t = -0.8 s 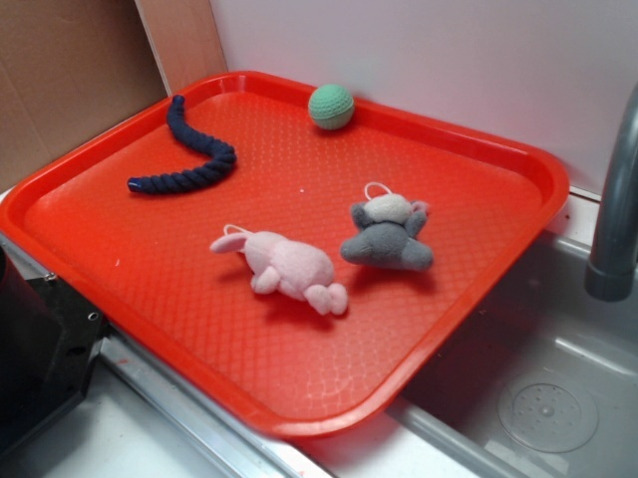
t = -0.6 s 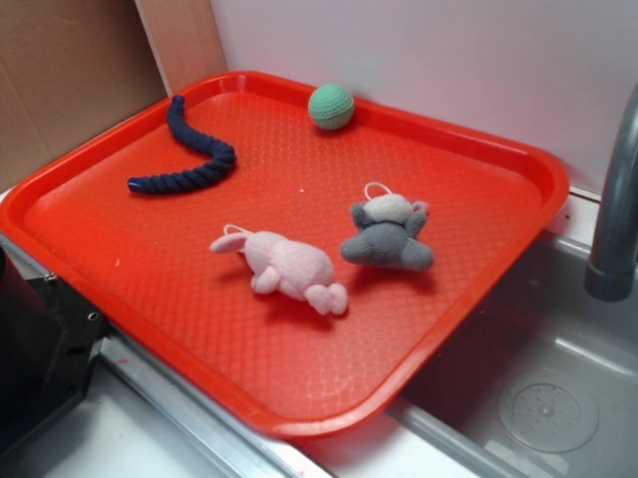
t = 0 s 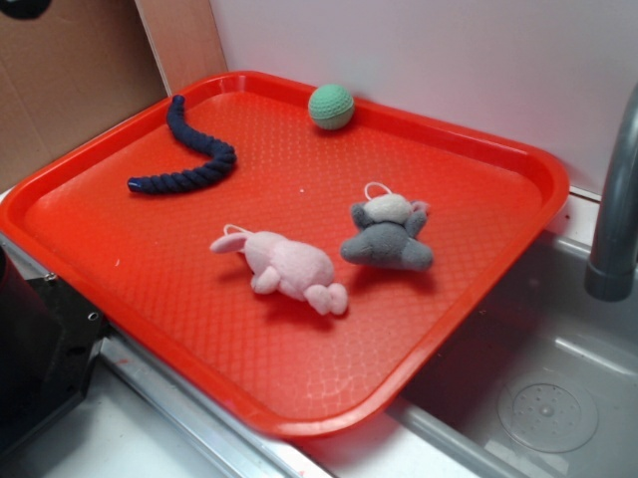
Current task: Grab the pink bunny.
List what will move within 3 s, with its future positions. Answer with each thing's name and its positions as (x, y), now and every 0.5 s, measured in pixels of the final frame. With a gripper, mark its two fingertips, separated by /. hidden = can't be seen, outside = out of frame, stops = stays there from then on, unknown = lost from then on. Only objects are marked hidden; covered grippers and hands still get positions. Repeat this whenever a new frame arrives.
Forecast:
pink plush bunny: (286, 269) (286, 269) (286, 269) (286, 269) (301, 267) (287, 276) (259, 197)
robot's right gripper: outside/(43, 8) (151, 40)/(123, 76) (272, 112)/(218, 159) (309, 205)/(249, 251) (324, 257)/(270, 296) (303, 274)/(268, 300) (256, 201)/(229, 226)

